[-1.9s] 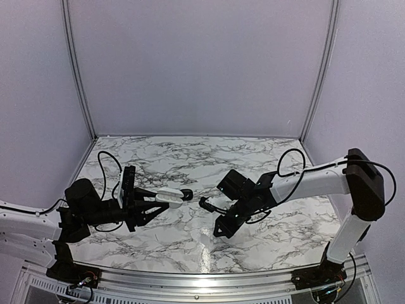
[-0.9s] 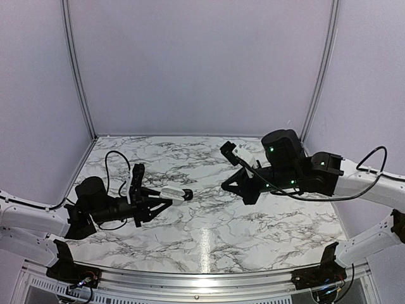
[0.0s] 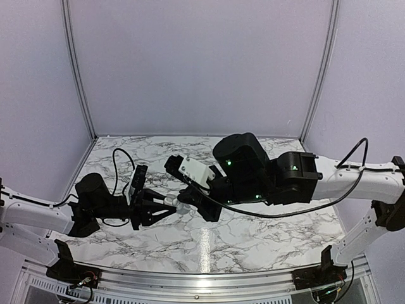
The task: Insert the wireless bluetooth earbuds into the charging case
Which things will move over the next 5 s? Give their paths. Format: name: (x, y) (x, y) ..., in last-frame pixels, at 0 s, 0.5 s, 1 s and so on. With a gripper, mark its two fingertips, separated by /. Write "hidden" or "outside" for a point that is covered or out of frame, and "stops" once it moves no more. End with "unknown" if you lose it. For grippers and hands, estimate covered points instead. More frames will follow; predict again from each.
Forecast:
white charging case: (177, 205) (177, 204) (177, 204) (177, 203) hidden hidden hidden hidden hidden (166, 206) (166, 205)
robot's left gripper: (175, 203)/(175, 209) (175, 203)/(174, 209) (175, 203)/(174, 210) (175, 203)/(174, 210) (174, 204)/(174, 210) (174, 203)/(173, 210) (173, 204)/(172, 211) (171, 206)/(170, 212) (167, 206)/(166, 213) (165, 203)/(165, 210) (165, 203)/(165, 210)
robot's right gripper: (179, 198)/(179, 198) (179, 191)/(179, 191) (174, 198)/(174, 198) (176, 192)/(176, 192) (172, 196)/(172, 196) (170, 196)/(170, 196) (169, 201)/(169, 201) (166, 204)/(166, 204) (162, 204)/(162, 204) (161, 202)/(161, 202) (160, 201)/(160, 201)

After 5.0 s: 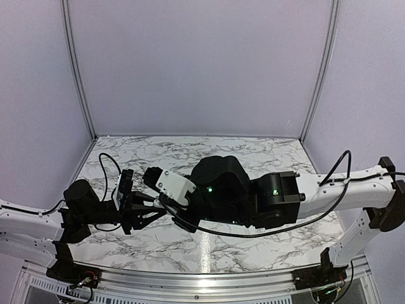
white charging case: (166, 205) (165, 200) (165, 198) (166, 199) (167, 201) (166, 200) (165, 198) (162, 190) (160, 183) stops
white earbud: hidden (159, 198) (160, 196) (161, 198) (161, 200) (160, 200) (159, 197) (157, 189) (154, 182) stops
robot's left gripper: (165, 203)/(165, 210) (164, 198)/(164, 205) (164, 197)/(164, 204) (165, 198)/(165, 206) (166, 200)/(166, 208) (165, 200)/(166, 208) (163, 198)/(164, 205) (163, 193)/(164, 199) (156, 184)/(158, 189) stops
robot's right gripper: (161, 201)/(161, 201) (164, 207)/(168, 200) (169, 200)/(172, 195) (166, 204)/(170, 196) (165, 207)/(168, 200) (165, 206)/(167, 201) (163, 210)/(167, 200) (167, 197)/(173, 182) (217, 148)/(224, 141) (231, 178)/(236, 175) (236, 190)/(241, 188)

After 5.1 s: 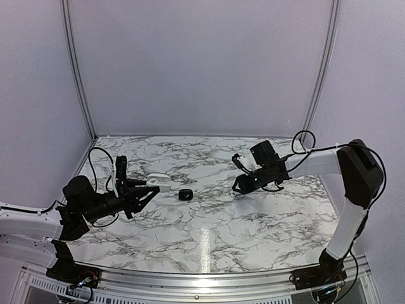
white charging case: (159, 182) (159, 182) (159, 182) (159, 182) (159, 183) (159, 183) (159, 183) (159, 184) (159, 184) (160, 185) (162, 192)
white earbud: (153, 181) (153, 181) (153, 181) (153, 181) (154, 183) (154, 183) (154, 183) (154, 184) (154, 184) (155, 184) (156, 191)
white earbud: (233, 194) (231, 194) (228, 194) (225, 194) (222, 194) (221, 195) (222, 194) (223, 193) (225, 191) (227, 187) (221, 174)
robot's left gripper: (155, 184)/(158, 189) (155, 184)/(158, 189) (155, 184)/(158, 189) (155, 184)/(157, 189) (155, 185)/(158, 190) (156, 185)/(158, 190) (156, 185)/(158, 191) (156, 186)/(158, 191) (156, 186)/(158, 191) (156, 186)/(158, 191) (159, 194)/(160, 200)
robot's right gripper: (234, 189)/(240, 187) (227, 194)/(233, 192) (228, 202)/(234, 201) (218, 178)/(223, 175) (216, 193)/(220, 190) (219, 197)/(223, 195) (221, 196)/(225, 193) (225, 194)/(227, 192) (229, 191)/(230, 190) (230, 190)/(231, 190) (223, 168)/(223, 168)

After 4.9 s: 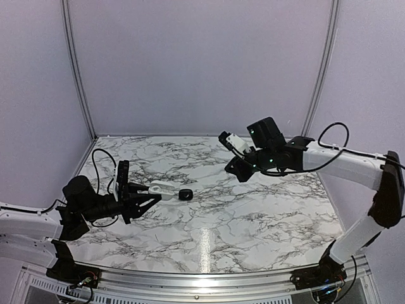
white charging case: (162, 190) (162, 202) (161, 204) stops
white earbud: (156, 189) (154, 201) (153, 203) stops
white earbud: (227, 172) (188, 189) (170, 214) (168, 209) stops
robot's left gripper: (158, 191)/(160, 197) (160, 202)/(158, 209) (159, 203)/(157, 211) stops
robot's right gripper: (226, 170)/(226, 170) (193, 189)/(193, 188) (176, 216)/(176, 215) (173, 210)/(173, 209) (172, 211)/(172, 210) (170, 210)/(171, 209) (170, 213)/(170, 209) (168, 213)/(171, 202) (168, 216)/(175, 183) (172, 218)/(178, 194) (173, 204)/(177, 189)

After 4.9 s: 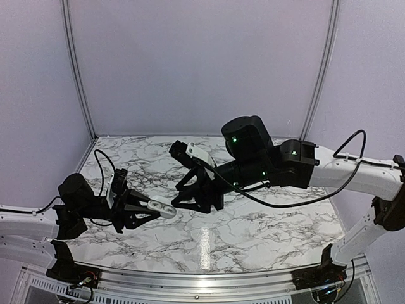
white charging case: (163, 206) (159, 199) (158, 193) (158, 191) (158, 190) (159, 191) (161, 192) (161, 191) (163, 191) (161, 185) (166, 198)
white earbud: (155, 205) (151, 198) (150, 194) (150, 191) (151, 191) (151, 191) (153, 192) (154, 191) hidden hidden hidden
white earbud: (168, 210) (165, 201) (164, 195) (164, 193) (164, 192) (165, 193) (166, 194) (167, 193) hidden hidden hidden
robot's left gripper: (161, 206)/(159, 214) (157, 198)/(156, 207) (155, 191)/(156, 200) (156, 190)/(156, 199) (156, 190)/(157, 199) (156, 190)/(157, 200) (159, 192)/(159, 201) (159, 191)/(160, 199) (161, 190)/(162, 198) (159, 177)/(162, 180) (164, 203)/(168, 202)
robot's right gripper: (174, 203)/(178, 188) (178, 201)/(182, 193) (173, 192)/(177, 186) (170, 195)/(174, 191) (168, 193)/(171, 191) (167, 195)/(171, 192) (165, 187)/(168, 176) (160, 196)/(162, 183) (159, 202)/(161, 189) (191, 179)/(199, 162) (209, 179)/(220, 164)

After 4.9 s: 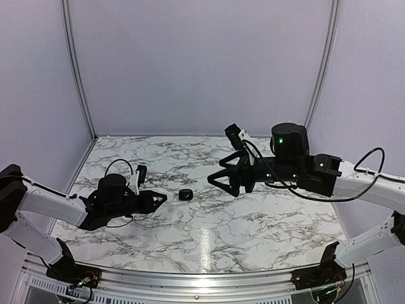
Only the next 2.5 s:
white charging case: (163, 196) (179, 206) (184, 210) stops
robot's left gripper: (161, 198)/(165, 198) (181, 208)/(185, 206) (175, 211)/(187, 206) (148, 181)/(169, 176) (107, 173)/(130, 167) (107, 194)/(129, 190)
robot's right gripper: (209, 179)/(220, 163) (209, 180)/(221, 165) (210, 183)/(222, 167) (228, 164)/(241, 156) (246, 180)/(261, 179) (247, 189)/(262, 189)

